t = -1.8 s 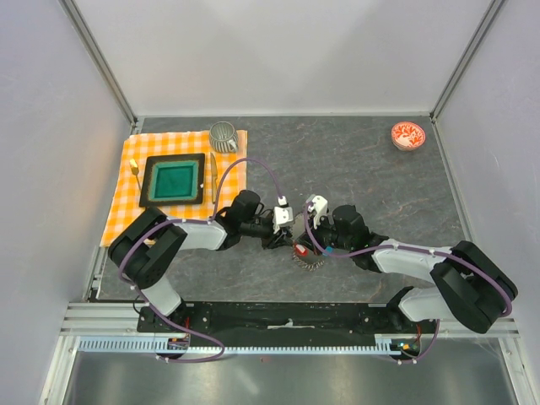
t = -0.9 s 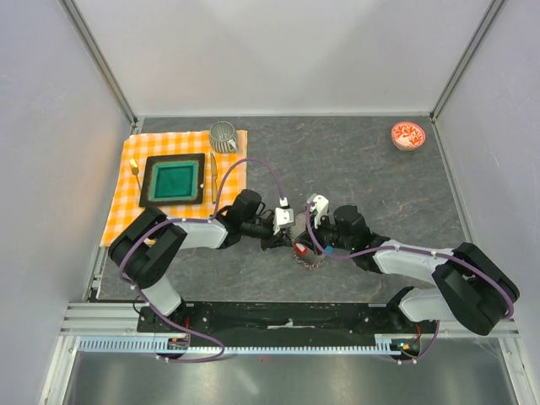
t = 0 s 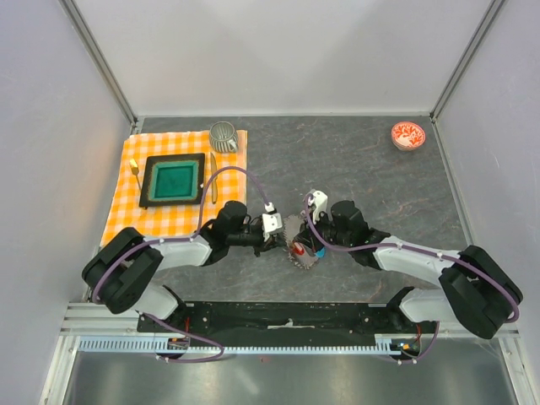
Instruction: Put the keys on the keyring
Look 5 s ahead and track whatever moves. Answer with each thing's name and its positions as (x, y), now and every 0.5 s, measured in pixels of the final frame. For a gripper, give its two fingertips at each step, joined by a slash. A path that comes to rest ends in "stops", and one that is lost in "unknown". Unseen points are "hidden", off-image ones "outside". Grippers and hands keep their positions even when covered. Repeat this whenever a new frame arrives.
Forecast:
robot's left gripper: (285, 243)/(285, 243) (286, 248)/(286, 248) (288, 244)/(288, 244) (290, 244)/(290, 244) (290, 245)/(290, 245) (290, 246)/(290, 246) (289, 246)/(290, 247) (287, 238)/(290, 249) (287, 241)/(288, 250) (289, 250)/(289, 253) (290, 250)/(290, 254)
robot's right gripper: (296, 237)/(296, 237) (294, 245)/(294, 245) (295, 242)/(301, 236) (295, 245)/(300, 237) (293, 244)/(295, 239) (292, 243)/(292, 243) (292, 245)/(292, 245) (292, 247)/(292, 247) (291, 250)/(291, 250) stops

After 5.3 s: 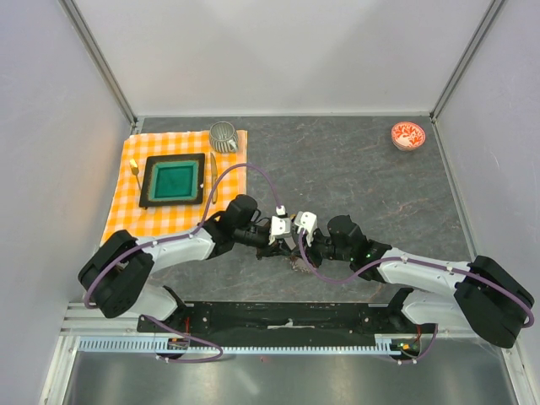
key with yellow tag: (294, 217) (294, 217) (294, 217) (294, 217) (293, 218) (290, 220) (288, 223) stops
robot's right gripper: (291, 252)/(291, 252) (291, 251)/(291, 251) (292, 252)/(292, 252) (292, 252)/(292, 252) (293, 252)/(293, 252) (297, 238)/(304, 230) (295, 243)/(302, 234) (297, 251)/(302, 242) (292, 252)/(296, 243) (290, 249)/(293, 242) (291, 248)/(291, 248)

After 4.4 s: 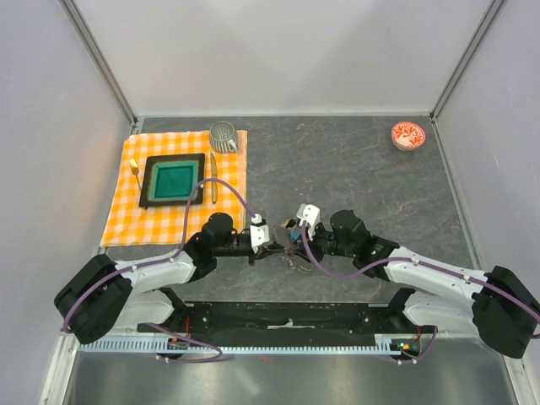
metal keyring plate with blue grip: (294, 247) (294, 247) (293, 247) (290, 250) (286, 253) (283, 255) (285, 254) (284, 255) (284, 256) (285, 257) (287, 252)
key with yellow tag: (288, 223) (285, 225) (283, 226) (280, 228) (277, 230) (274, 233) (274, 230) (274, 232) (274, 232) (276, 232) (280, 230)
robot's left gripper: (285, 249)/(285, 249) (285, 249)/(285, 249) (284, 249)/(284, 249) (285, 250)/(285, 250) (287, 251)/(287, 251) (288, 249)/(288, 249) (281, 255)/(281, 255) (281, 253)/(281, 253) (281, 252)/(281, 252) (281, 251)/(281, 251) (275, 238)/(279, 251)
robot's right gripper: (290, 250)/(294, 242) (291, 247)/(291, 247) (292, 247)/(292, 247) (289, 248)/(289, 248) (284, 249)/(284, 249) (283, 245)/(283, 245) (293, 237)/(293, 236) (289, 259)/(291, 253) (282, 258)/(283, 251) (281, 254)/(281, 254) (286, 243)/(286, 243)

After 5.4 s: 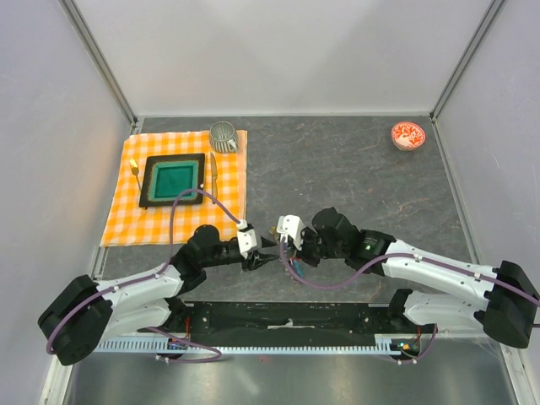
metal keyring plate with blue grip: (290, 256) (294, 260) (294, 260) (293, 260) (293, 257) (292, 257) (291, 259) (289, 262) (288, 263) (286, 265) (284, 266)
key with yellow tag: (274, 230) hidden hidden hidden (275, 230) (275, 231) (280, 232) (290, 233) (289, 235) stops
robot's left gripper: (276, 245)/(279, 256) (282, 254)/(283, 262) (286, 254)/(286, 260) stops
robot's right gripper: (289, 253)/(289, 253) (289, 257)/(289, 257) (288, 258)/(288, 258) (289, 257)/(289, 257) (296, 246)/(301, 238) (293, 255)/(297, 247) (286, 258)/(289, 249) (287, 259)/(290, 250) (290, 260)/(293, 251) (286, 263)/(289, 253) (284, 266)/(287, 257)

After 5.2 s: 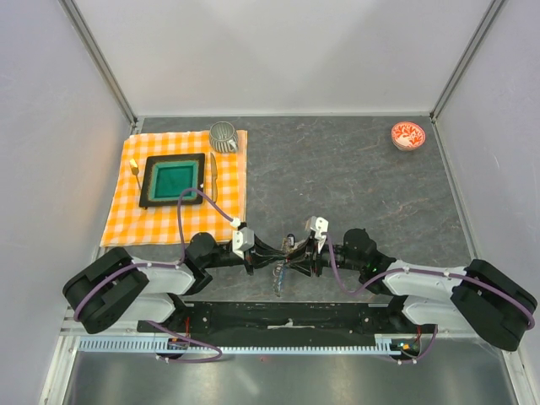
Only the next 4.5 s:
metal keyring plate with blue grip: (283, 267) (287, 261) (292, 255) (297, 249) (302, 238) hidden (325, 223) stops
key with red tag: (288, 259) (292, 252) (297, 245) (302, 237) (304, 229) hidden hidden hidden (306, 227) (306, 227)
key with yellow tag: (289, 240) (286, 236) (283, 232) (282, 230) (283, 232) hidden (348, 203) hidden hidden (338, 204)
robot's left gripper: (287, 255)/(287, 255) (285, 253)/(285, 253) (288, 248)/(288, 248) (294, 237)/(294, 237) (280, 217)/(288, 239) (252, 206)/(269, 226) (246, 205)/(265, 223) (240, 203)/(260, 220) (223, 198)/(250, 211) (196, 197)/(224, 194)
robot's right gripper: (284, 264)/(286, 258) (289, 253)/(289, 253) (295, 252)/(295, 252) (304, 239)/(304, 239) (304, 225)/(304, 225) (329, 180)/(329, 180) (316, 208)/(316, 208) (303, 222)/(305, 220) (302, 200)/(322, 191) (374, 176)/(403, 185)

